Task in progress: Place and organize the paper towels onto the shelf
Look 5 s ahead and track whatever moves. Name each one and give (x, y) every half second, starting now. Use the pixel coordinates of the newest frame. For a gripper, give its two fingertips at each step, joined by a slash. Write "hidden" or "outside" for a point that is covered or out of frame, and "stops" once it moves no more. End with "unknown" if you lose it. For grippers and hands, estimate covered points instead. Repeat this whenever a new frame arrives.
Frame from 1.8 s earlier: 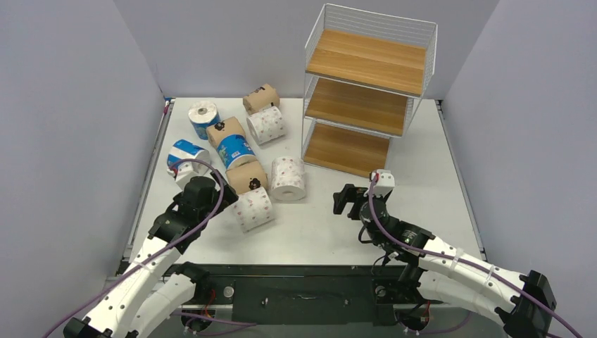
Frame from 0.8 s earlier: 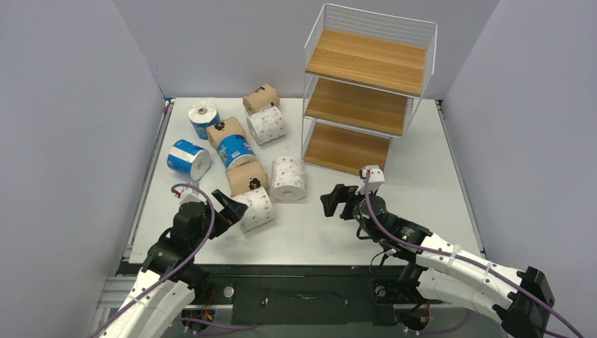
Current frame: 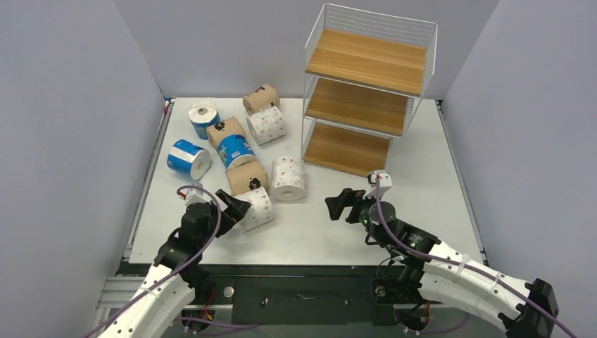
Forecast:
white dotted paper roll: (253, 209) (253, 209) (256, 208) (258, 207) (260, 206) (263, 201) (286, 207) (304, 212) (304, 214) stops
robot's left gripper: (233, 218)/(249, 204) (237, 215)/(249, 204) (241, 213)/(251, 205) (244, 209)/(251, 204) (247, 209)/(250, 206) (243, 195)/(247, 193) (257, 195)/(262, 195) (298, 203)/(304, 206) (301, 205)/(307, 208) (306, 213)/(311, 216) (305, 213)/(321, 223)
robot's right gripper: (326, 199)/(347, 197) (329, 200)/(350, 199) (330, 199)/(351, 198) (331, 201)/(352, 200) (331, 201)/(352, 200) (334, 200)/(356, 198) (341, 193)/(365, 192) (348, 196)/(372, 196) (348, 198)/(372, 200) (351, 201)/(375, 205) (352, 201)/(377, 205)

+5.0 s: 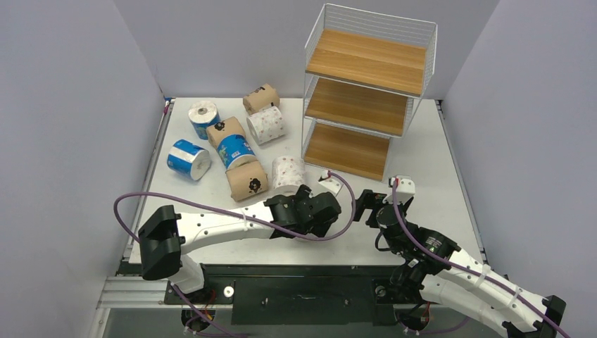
white dotted paper roll: (303, 218) (303, 218) (303, 218) (303, 218) (303, 218) (303, 218) (304, 218) (315, 213) (345, 175) (360, 157) (375, 139)
robot's left gripper: (305, 213)/(322, 223) (290, 196)/(319, 208) (239, 196)/(265, 192) (242, 196)/(266, 191) (245, 200)/(270, 195) (247, 204)/(271, 199) (249, 204)/(273, 198) (248, 202)/(272, 197) (264, 171)/(288, 167) (295, 125)/(318, 129) (323, 128)/(343, 143)
robot's right gripper: (352, 201)/(377, 205) (351, 196)/(376, 199) (335, 198)/(360, 197) (314, 205)/(338, 200) (308, 207)/(332, 201) (308, 207)/(326, 203) (309, 211)/(320, 209) (320, 210)/(327, 209) (359, 166)/(366, 166) (398, 126)/(407, 129) (392, 133)/(399, 136)

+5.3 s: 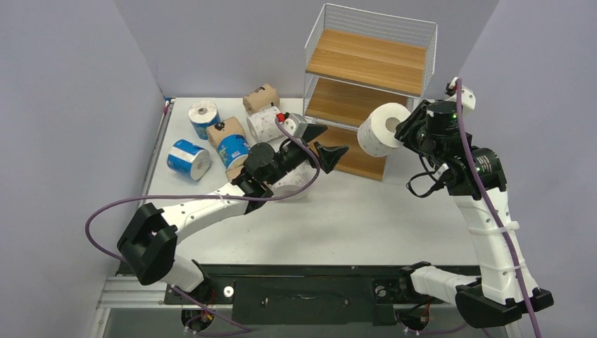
white dotted paper roll: (383, 130) (380, 128) (376, 128) (373, 127) (376, 126) (378, 129) (381, 124) (384, 118) (386, 116) stops
robot's left gripper: (329, 127)/(348, 145) (339, 128)/(356, 150) (349, 126)/(366, 150) (353, 126)/(370, 149) (358, 125)/(375, 147) (361, 125)/(377, 146) (363, 118)/(381, 138) (365, 109)/(385, 128) (369, 102)/(389, 121) (362, 105)/(383, 124) (365, 120)/(373, 128)
robot's right gripper: (398, 127)/(404, 131) (391, 126)/(398, 131) (388, 125)/(395, 130) (388, 123)/(394, 128) (388, 121)/(396, 127) (387, 115)/(398, 123) (389, 112)/(404, 124) (399, 120)/(415, 133) (406, 138)/(422, 149) (413, 143)/(430, 154) (420, 155)/(437, 166)

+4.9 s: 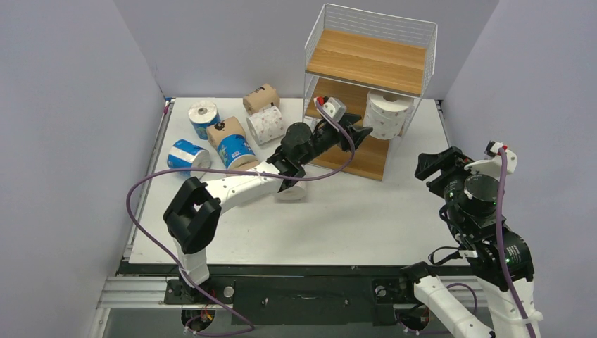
white dotted paper roll: (387, 115) (391, 114) (393, 108) (393, 108) (393, 107) (393, 103) (392, 97) stops
robot's left gripper: (363, 117)/(372, 126) (372, 120)/(380, 127) (374, 111)/(383, 119) (366, 106)/(385, 121) (369, 105)/(390, 123) (375, 95)/(397, 113) (377, 89)/(400, 107) (377, 86)/(400, 103) (373, 93)/(395, 110) (342, 114)/(369, 136) (262, 154)/(293, 157)
robot's right gripper: (420, 153)/(437, 164) (418, 161)/(435, 171) (420, 165)/(436, 175) (422, 166)/(440, 175) (423, 167)/(440, 177) (423, 168)/(440, 178) (421, 170)/(438, 179) (421, 170)/(438, 179) (421, 170)/(439, 179) (408, 163)/(430, 173) (344, 175)/(365, 176)

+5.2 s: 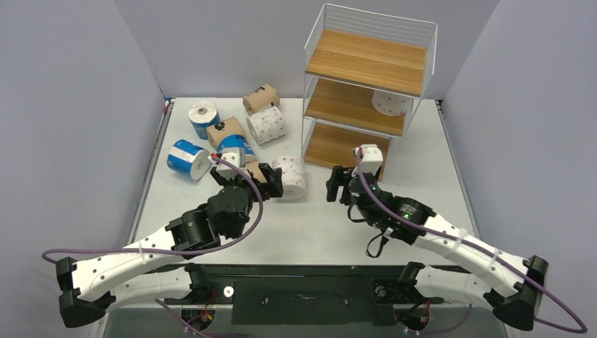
robot's left gripper: (251, 169)/(281, 168) (229, 208)/(254, 201) (225, 214)/(249, 206) (224, 215)/(248, 207) (223, 216)/(247, 208) (223, 219)/(247, 211) (223, 219)/(247, 211) (224, 219)/(248, 211) (226, 217)/(251, 210) (220, 216)/(244, 208) (213, 218)/(237, 208)
robot's right gripper: (328, 182)/(349, 182) (308, 196)/(331, 190) (299, 202)/(320, 192) (293, 203)/(314, 193) (289, 195)/(310, 186) (290, 191)/(309, 184) (296, 189)/(306, 186) (292, 187)/(311, 181) (289, 178)/(307, 183) (287, 184)/(295, 197) (286, 183)/(291, 198)

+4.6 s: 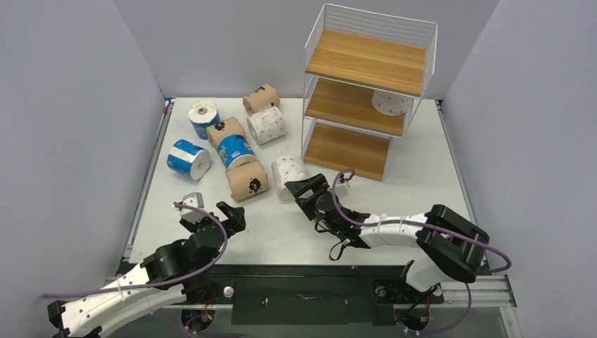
white dotted paper roll: (289, 177) (289, 177) (289, 177) (289, 177) (292, 179) (305, 190) (318, 205) (326, 216) stops
robot's left gripper: (219, 217)/(243, 208) (213, 218)/(236, 208) (212, 218)/(235, 208) (213, 218)/(236, 208) (213, 218)/(236, 208) (217, 216)/(240, 207) (233, 212)/(256, 204) (243, 212)/(266, 206) (243, 210)/(268, 206) (228, 169)/(255, 162) (251, 189)/(277, 190)
robot's right gripper: (286, 184)/(294, 198) (286, 181)/(291, 196) (289, 178)/(292, 188) (289, 176)/(292, 185) (292, 180)/(294, 185) (296, 183)/(301, 185) (324, 219)/(330, 216) (320, 229)/(334, 219) (316, 215)/(338, 204) (332, 202)/(356, 202) (324, 206)/(346, 205)

